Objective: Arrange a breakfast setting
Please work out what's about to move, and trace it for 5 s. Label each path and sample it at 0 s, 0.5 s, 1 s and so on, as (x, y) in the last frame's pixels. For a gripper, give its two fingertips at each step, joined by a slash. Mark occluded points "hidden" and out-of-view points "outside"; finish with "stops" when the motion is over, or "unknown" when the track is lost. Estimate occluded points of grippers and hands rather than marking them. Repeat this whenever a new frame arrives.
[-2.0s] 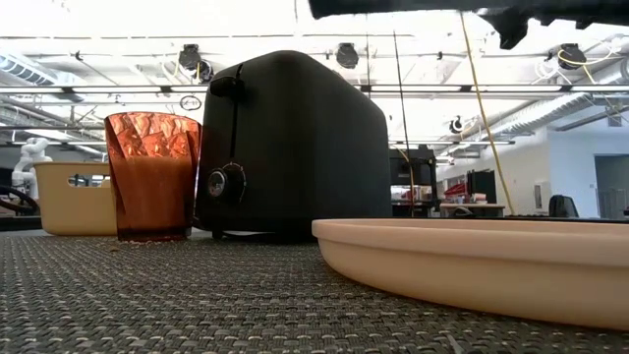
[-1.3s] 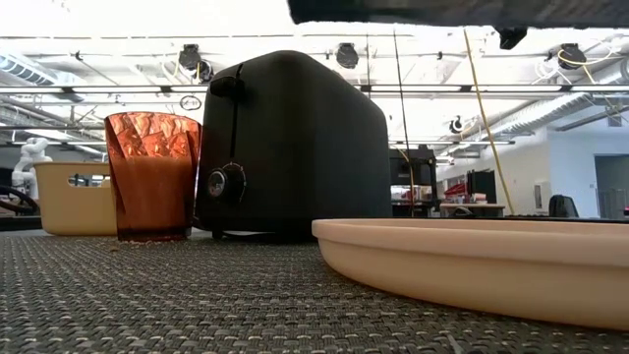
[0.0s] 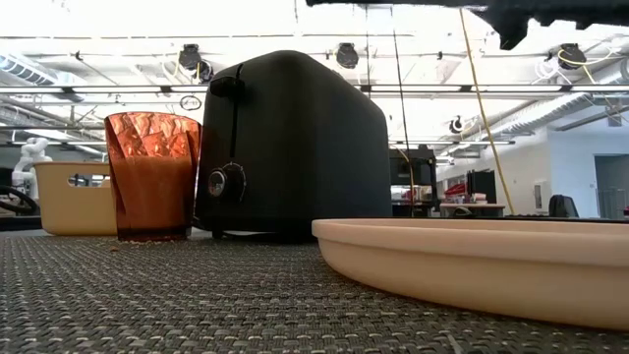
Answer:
blue Frosted Flakes cereal box: (452, 0) (462, 6) (472, 12) (491, 0) (482, 0) (482, 2) (482, 12) hidden (482, 8) (482, 11) (478, 14)

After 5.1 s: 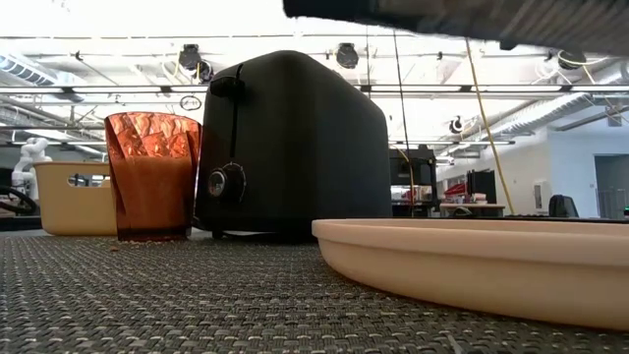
blue Frosted Flakes cereal box: (477, 15) (472, 20) (479, 7) hidden hidden hidden hidden (334, 0) hidden hidden hidden

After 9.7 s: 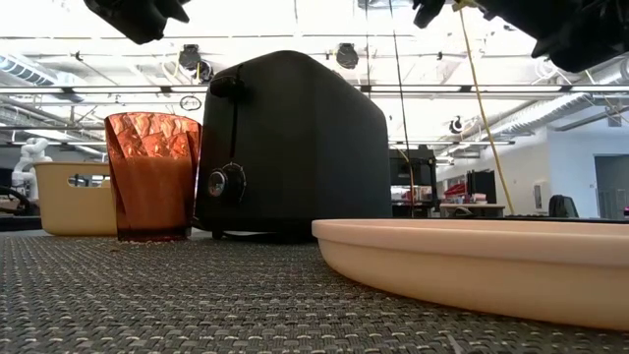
blue Frosted Flakes cereal box: hidden hidden hidden hidden (390, 2) (397, 24) (415, 83) (419, 104) (426, 137) (429, 142) (430, 142)
robot's right gripper: outside outside outside outside outside/(423, 13) (415, 47)/(424, 58) (433, 117)/(444, 123) (443, 143)/(454, 147) (452, 170)/(463, 173) (458, 182)/(469, 182) (457, 182)/(469, 182)

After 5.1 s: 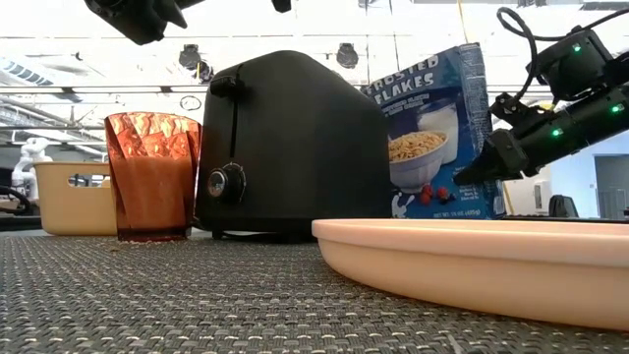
blue Frosted Flakes cereal box: (430, 143) (432, 148) stops
robot's right gripper: (457, 182)/(469, 182) (456, 181)/(474, 181) (456, 179)/(475, 179) (456, 179)/(475, 179) (456, 179)/(475, 179) (456, 180)/(475, 179) (450, 169)/(469, 169) (446, 148)/(466, 149) (451, 143)/(470, 146) (454, 130)/(471, 135) (457, 107)/(474, 116)

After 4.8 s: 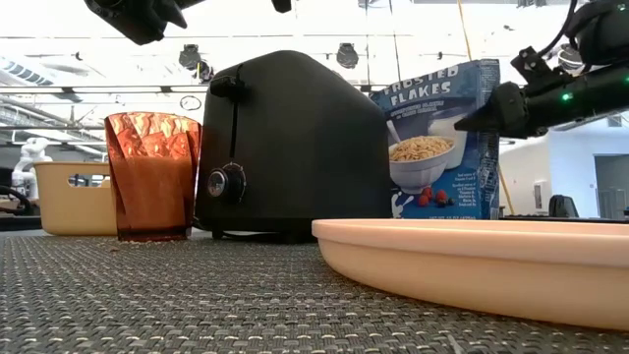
robot's left gripper: outside outside outside outside outside (340, 6)/outside (315, 32)/(335, 5) (314, 63)/(336, 41) (312, 88)/(335, 72) stops
robot's right gripper: (456, 119)/(473, 125) (461, 74)/(478, 86) (476, 33)/(493, 53) outside/(500, 4) outside outside outside/(491, 2) outside/(489, 5) stops

